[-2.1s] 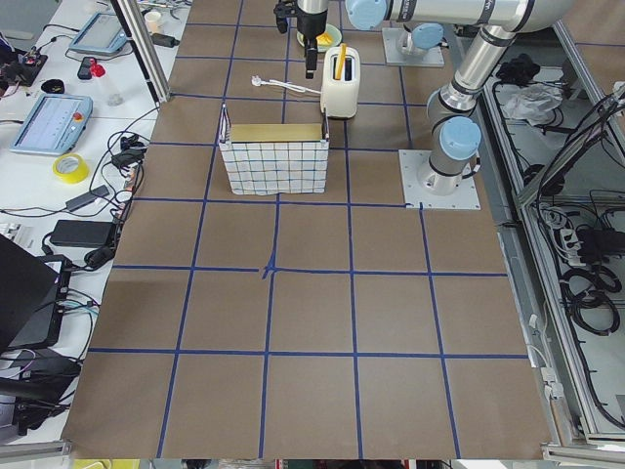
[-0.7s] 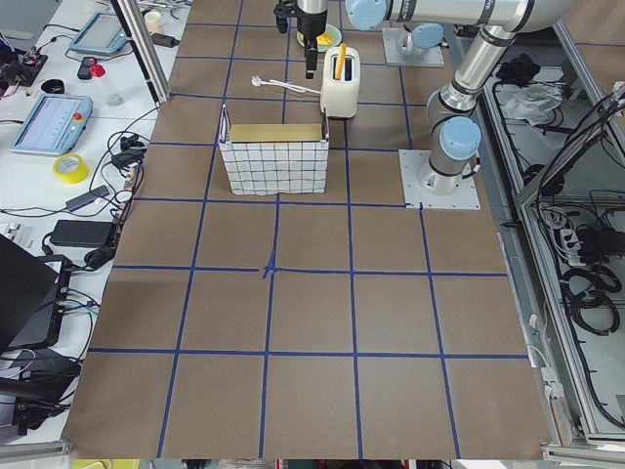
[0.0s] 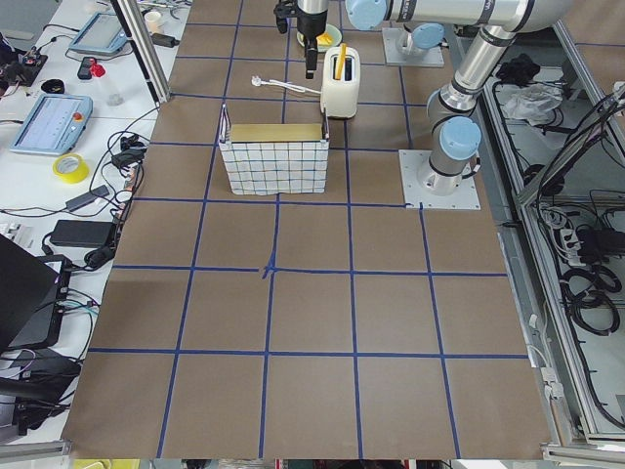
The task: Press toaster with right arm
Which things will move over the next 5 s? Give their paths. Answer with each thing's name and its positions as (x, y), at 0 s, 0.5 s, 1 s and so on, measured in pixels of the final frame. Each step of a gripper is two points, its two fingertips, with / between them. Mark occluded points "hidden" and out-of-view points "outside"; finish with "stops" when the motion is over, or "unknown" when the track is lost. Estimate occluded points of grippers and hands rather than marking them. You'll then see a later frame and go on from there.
right gripper: outside outside outside outside (346, 31)/(345, 29) (344, 34)/(344, 32) (345, 37)/(345, 35) (345, 41)/(345, 39) (344, 44)/(344, 42) stops

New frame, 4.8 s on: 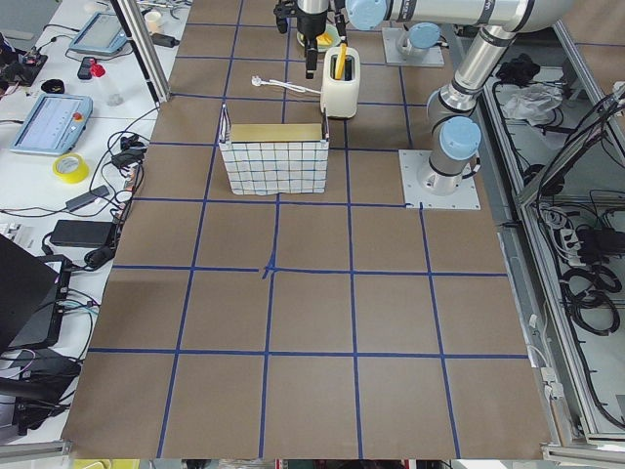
right gripper: (345, 47)/(344, 45) (343, 49)/(343, 47) (342, 52)/(342, 50) (341, 54)/(341, 52) (340, 56)/(340, 55) (338, 58)/(338, 56) (330, 45)/(330, 43) (320, 28)/(320, 26) outside outside outside

